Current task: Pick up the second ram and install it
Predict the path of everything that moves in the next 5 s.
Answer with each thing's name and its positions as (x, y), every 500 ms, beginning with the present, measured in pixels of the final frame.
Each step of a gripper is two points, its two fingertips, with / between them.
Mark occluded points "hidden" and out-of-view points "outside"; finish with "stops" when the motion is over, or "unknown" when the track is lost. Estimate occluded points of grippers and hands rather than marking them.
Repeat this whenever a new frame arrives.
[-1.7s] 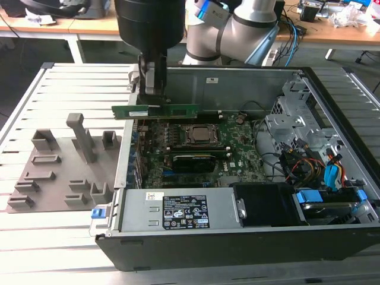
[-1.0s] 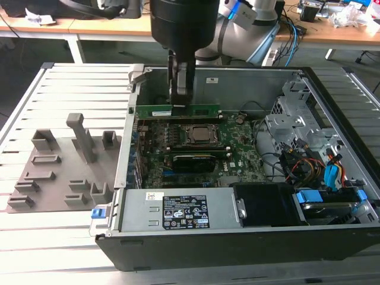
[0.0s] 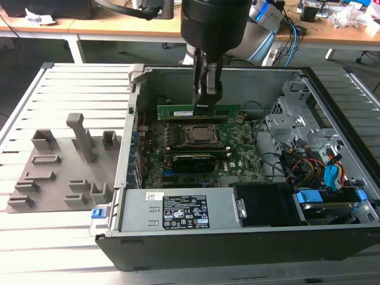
green RAM stick: (198, 112) (210, 111) (216, 109) (218, 105) (222, 107) (226, 110) (229, 112) stops
gripper: (198, 121)/(198, 123) (210, 121)/(210, 122) (213, 117)/(213, 118) (216, 113)/(216, 115) (220, 114)/(220, 116) (224, 117)/(224, 119) (227, 118)/(227, 120) stops

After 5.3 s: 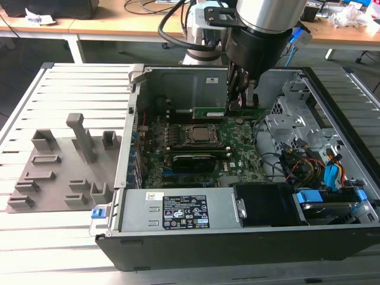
green RAM stick: (229, 113) (229, 115) (228, 117) (228, 120) (227, 122) (226, 124) (226, 125) (226, 126) (225, 126) stops
gripper: (226, 120)/(226, 121) (226, 121)/(226, 123) (226, 123)/(226, 124) (225, 126)/(225, 127) (224, 128)/(225, 130) (224, 130)/(224, 132) (224, 132)/(224, 133) (223, 131)/(223, 133) (220, 128)/(220, 130) stops

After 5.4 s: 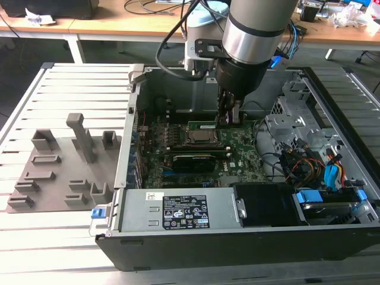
green RAM stick: (221, 126) (221, 127) (220, 128) (218, 129) (213, 132) (208, 133) (205, 135) (203, 138) (203, 142) stops
gripper: (218, 131)/(218, 133) (218, 132)/(218, 134) (218, 134)/(218, 135) (215, 134)/(216, 136) (211, 137)/(211, 139) (206, 138)/(206, 140) (203, 139)/(203, 141) (202, 142)/(202, 143) (201, 145)/(201, 146) stops

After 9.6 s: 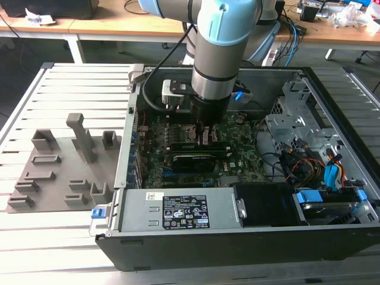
gripper: (198, 149)/(198, 151) (198, 150)/(198, 151) (198, 149)/(198, 150) (198, 150)/(198, 151) (198, 150)/(198, 152) (198, 150)/(198, 152) (198, 150)/(198, 152) (198, 148)/(198, 152) (199, 142)/(199, 143) stops

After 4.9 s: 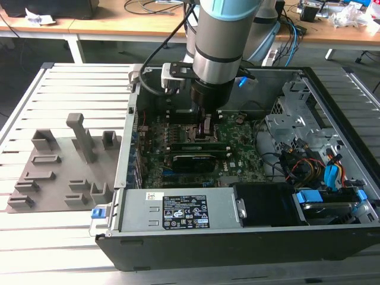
gripper: (199, 141)/(199, 141) (199, 141)/(199, 141) (209, 142)/(209, 142) (222, 147)/(222, 148) (222, 146)/(222, 147) (201, 145)/(201, 146) (184, 147)/(184, 147) (179, 148)/(179, 148) (179, 149)/(179, 149) (192, 145)/(192, 145) (201, 143)/(201, 143)

